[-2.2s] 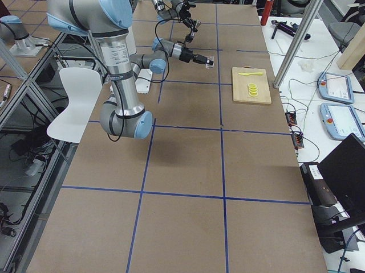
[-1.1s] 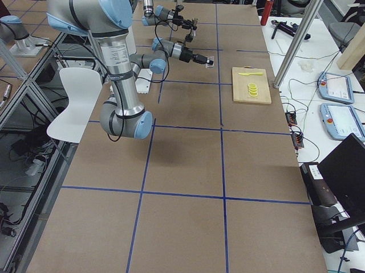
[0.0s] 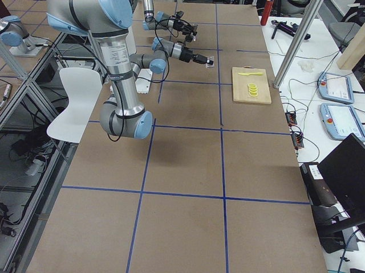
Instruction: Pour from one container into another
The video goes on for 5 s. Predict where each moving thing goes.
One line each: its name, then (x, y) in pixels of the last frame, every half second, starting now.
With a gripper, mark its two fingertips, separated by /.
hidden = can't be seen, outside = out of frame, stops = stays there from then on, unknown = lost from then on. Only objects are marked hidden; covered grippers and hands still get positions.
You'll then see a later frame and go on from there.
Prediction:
steel jigger: (194, 32) (194, 34) (194, 36) (193, 38) stops
robot's left gripper: (196, 36)/(195, 37) (196, 37)/(195, 39) (195, 40)/(194, 41) (195, 41)/(194, 42) (195, 43)/(194, 44) (195, 43)/(194, 44) (195, 43)/(194, 44) (195, 43)/(194, 44) (195, 41)/(193, 45) (195, 40)/(191, 45) (195, 37)/(192, 42)

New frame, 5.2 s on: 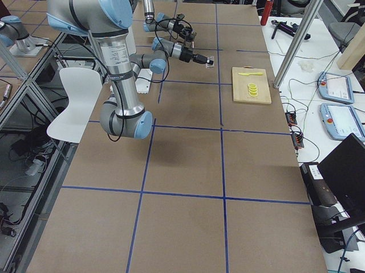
robot's left gripper: (196, 37)/(192, 41) (196, 34)/(192, 38) (196, 31)/(192, 35) (202, 27)/(196, 32) (209, 22)/(203, 27) (217, 14)/(210, 22) (219, 11)/(213, 18) (215, 11)/(210, 17) (213, 2)/(208, 8) outside outside

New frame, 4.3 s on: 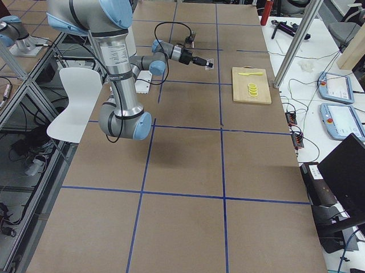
small clear glass cup: (209, 64) (209, 65) (207, 73) (205, 82) (202, 93) (200, 103) (197, 114) (195, 118) (193, 121) (192, 125) (191, 127)
robot's right gripper: (211, 67)/(213, 66) (211, 67)/(212, 67) (210, 71)/(212, 71) (207, 81)/(208, 84) (205, 91)/(206, 96) (202, 104)/(202, 110) (201, 114)/(200, 120) (198, 118)/(197, 124) (196, 120)/(195, 126) (195, 123)/(194, 129) (194, 126)/(193, 132)

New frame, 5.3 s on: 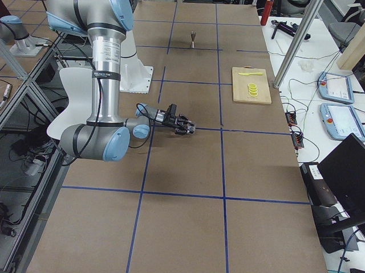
robot's right gripper: (194, 126)/(193, 132) (194, 126)/(193, 132) (193, 122)/(191, 133) (193, 120)/(191, 132) (193, 120)/(192, 132) (193, 121)/(192, 132) (194, 113)/(193, 124) (202, 111)/(201, 121) (212, 122)/(214, 132) (216, 138)/(220, 152) (200, 157)/(205, 175)

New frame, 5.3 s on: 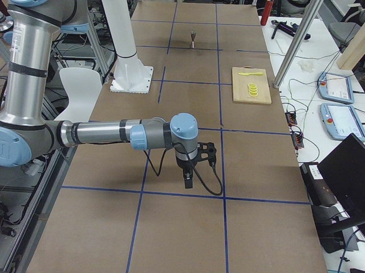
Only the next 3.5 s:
robot's right gripper: (186, 168)/(187, 187) (180, 174)/(180, 193) (182, 171)/(182, 191) stops

